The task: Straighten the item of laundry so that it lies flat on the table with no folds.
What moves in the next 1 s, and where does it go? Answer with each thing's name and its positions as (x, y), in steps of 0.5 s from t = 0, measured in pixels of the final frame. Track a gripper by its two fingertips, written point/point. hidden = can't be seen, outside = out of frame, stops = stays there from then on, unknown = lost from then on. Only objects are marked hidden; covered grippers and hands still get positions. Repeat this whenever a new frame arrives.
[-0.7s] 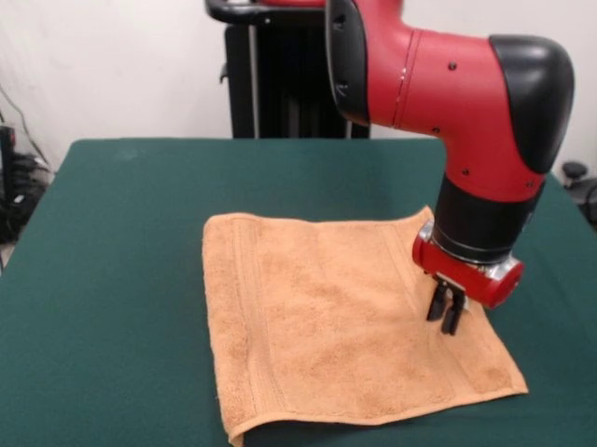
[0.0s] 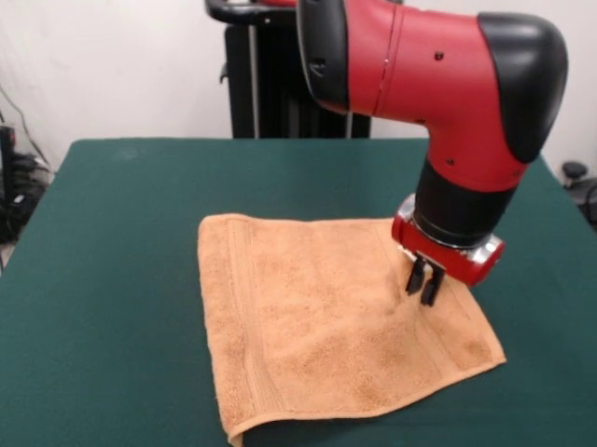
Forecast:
orange towel: (336, 314) (349, 317) (352, 317)
gripper: (417, 303)/(417, 303) (441, 302)/(441, 302) (444, 302)/(444, 302)

